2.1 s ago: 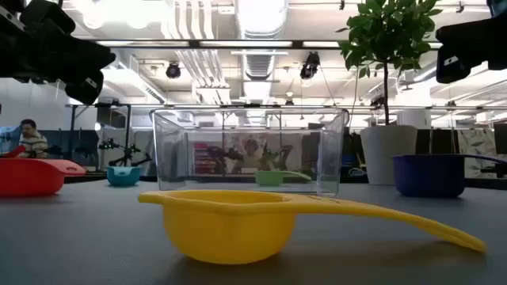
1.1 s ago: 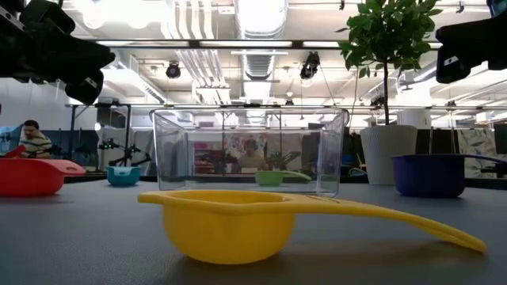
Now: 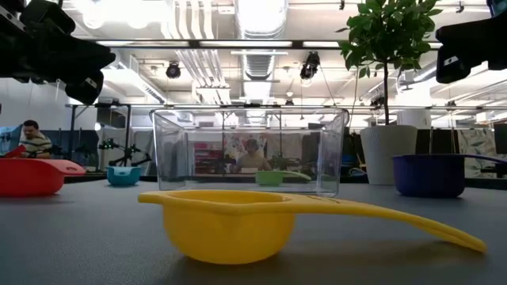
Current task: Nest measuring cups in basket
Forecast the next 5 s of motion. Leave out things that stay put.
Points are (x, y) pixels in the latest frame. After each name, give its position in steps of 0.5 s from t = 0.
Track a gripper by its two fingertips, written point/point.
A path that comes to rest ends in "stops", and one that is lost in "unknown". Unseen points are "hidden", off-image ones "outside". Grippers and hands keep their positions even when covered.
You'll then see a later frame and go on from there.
robot's right gripper: (436, 51)/(436, 51) (436, 51)/(436, 51) (436, 51)/(436, 51) (436, 51)/(436, 51) (436, 51)/(436, 51) (436, 51)/(436, 51) (434, 32)/(434, 32) (421, 33)/(421, 33) (444, 78)/(444, 78) outside outside

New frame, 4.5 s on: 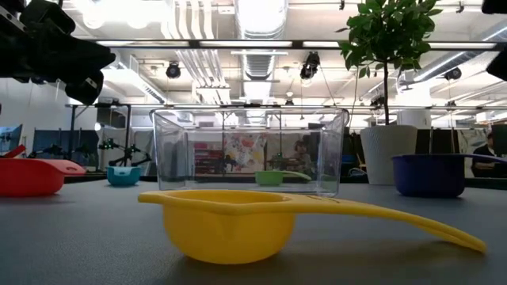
orange measuring cup: hidden hidden hidden hidden (505, 60) (478, 79) (434, 111) (437, 130) (439, 146) (438, 157) (433, 164)
robot's right gripper: outside outside outside outside outside (439, 68)/(439, 68) (429, 101)/(429, 101) (430, 118)/(430, 118) (432, 135)/(432, 135) (425, 138)/(426, 139) (398, 96)/(399, 99)

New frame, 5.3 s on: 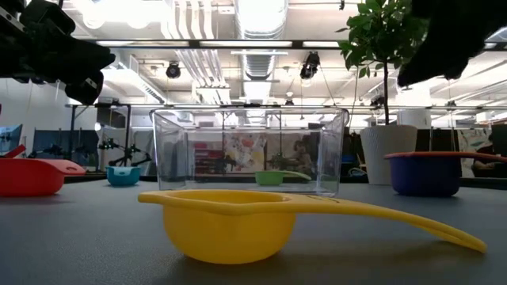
red measuring cup: (33, 176) (33, 176) (33, 176) (33, 176) (33, 176) (33, 176) (33, 176) (33, 176) (34, 176) (52, 175) (90, 127)
robot's left gripper: (112, 58)/(109, 54) (112, 58)/(109, 54) (112, 52)/(109, 50) (116, 17)/(113, 12) (127, 26)/(126, 22) (83, 109)/(85, 106) (47, 135)/(58, 131) (38, 146)/(46, 148) (46, 159)/(51, 164) (52, 173)/(52, 174) (81, 128)/(81, 128)
robot's right gripper: (398, 78)/(398, 81) (415, 58)/(412, 61) (420, 64)/(417, 68) stops

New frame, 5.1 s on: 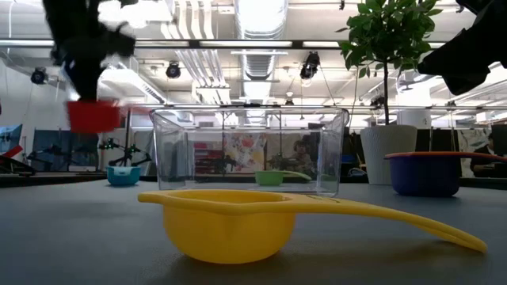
red measuring cup: (98, 116) (168, 49) (198, 47) (217, 50) (227, 54) (238, 59) (238, 63) (238, 63) (264, 62) (347, 66) (379, 102)
robot's left gripper: (95, 109)/(95, 109) (163, 55)/(163, 55) (191, 55)/(191, 55) (216, 59)/(216, 59) (227, 70)/(227, 70) (229, 67)/(229, 67) (228, 70)/(228, 70) (228, 70)/(228, 70) (212, 66)/(216, 63) (199, 57)/(204, 56) (182, 66)/(187, 62)
robot's right gripper: (423, 64)/(419, 68) (397, 21)/(395, 24) (366, 3)/(365, 5) (320, 26)/(326, 23) (270, 34)/(285, 28) (258, 54)/(271, 45) (269, 55)/(275, 51) (271, 56)/(276, 53) (296, 53)/(300, 51) (383, 61)/(383, 66) (419, 96)/(418, 101)

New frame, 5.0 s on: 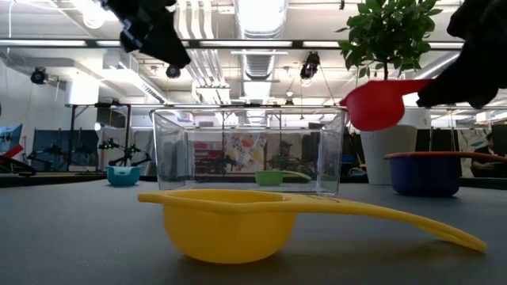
red measuring cup: (379, 102) (397, 125) (407, 127) (424, 147) (429, 161) stops
robot's left gripper: (182, 66)/(187, 62) (166, 77)/(170, 72) (166, 81)/(169, 76) (167, 83)/(171, 79) (170, 84)/(174, 79) (171, 87)/(174, 82) (171, 89)/(175, 84) (171, 88)/(175, 84) (165, 99)/(171, 94) (141, 137)/(149, 136) (122, 166)/(137, 167)
robot's right gripper: (419, 96)/(418, 101) (440, 120)/(440, 123) (451, 113)/(450, 117) (472, 141)/(471, 141) (478, 133)/(474, 135) (473, 126)/(477, 125) (489, 145)/(490, 142) (487, 148)/(486, 145) (461, 121)/(460, 122) (444, 107)/(443, 108) (444, 107)/(443, 108)

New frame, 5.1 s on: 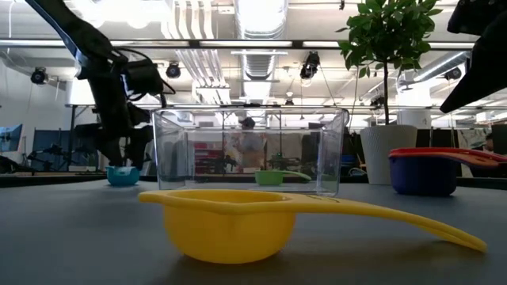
teal measuring cup: (123, 176) (116, 175) (154, 115) (189, 60) (243, 48) (315, 47) (349, 47) (349, 48) (349, 49) (350, 52) (353, 55)
robot's left gripper: (121, 168)/(138, 170) (127, 180)/(135, 181) (162, 138)/(162, 138) (194, 42)/(194, 42) (253, 28)/(253, 28) (326, 28)/(326, 28) (353, 25)/(353, 25) (352, 26)/(352, 26) (352, 28)/(352, 28) (352, 31)/(355, 27) (335, 22)/(348, 5)
robot's right gripper: (444, 107)/(443, 108) (443, 107)/(443, 107) (433, 99)/(433, 100) (398, 51)/(398, 53) (391, 46)/(392, 48) (381, 29)/(390, 34) (367, 39)/(379, 44) (355, 48)/(366, 52) (355, 45)/(356, 45) (355, 43)/(355, 43) (381, 59)/(381, 59)

